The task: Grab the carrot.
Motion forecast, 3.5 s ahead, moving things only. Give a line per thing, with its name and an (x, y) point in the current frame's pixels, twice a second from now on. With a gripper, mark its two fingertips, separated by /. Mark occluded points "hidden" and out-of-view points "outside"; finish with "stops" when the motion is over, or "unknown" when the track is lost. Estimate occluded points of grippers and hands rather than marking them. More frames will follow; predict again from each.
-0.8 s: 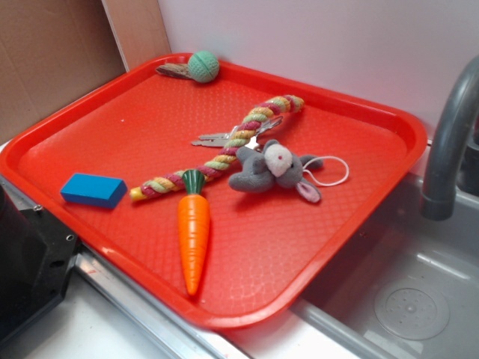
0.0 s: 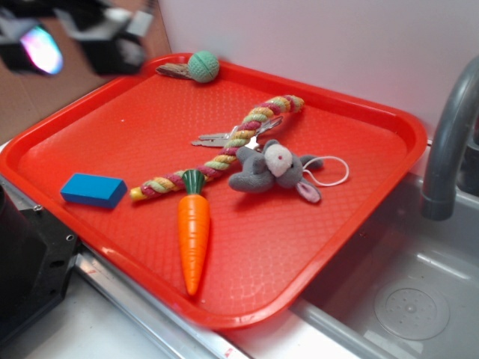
orange toy carrot: (193, 229) (193, 229) (192, 229) (191, 229) (189, 230) (171, 206) (80, 89) (3, 2)
robot's right gripper: (59, 75)/(124, 77) (112, 120)/(182, 122) (130, 178)/(198, 176) (164, 208)/(228, 210) (171, 231)/(233, 237) (170, 242)/(217, 250) (85, 93)/(123, 107) outside

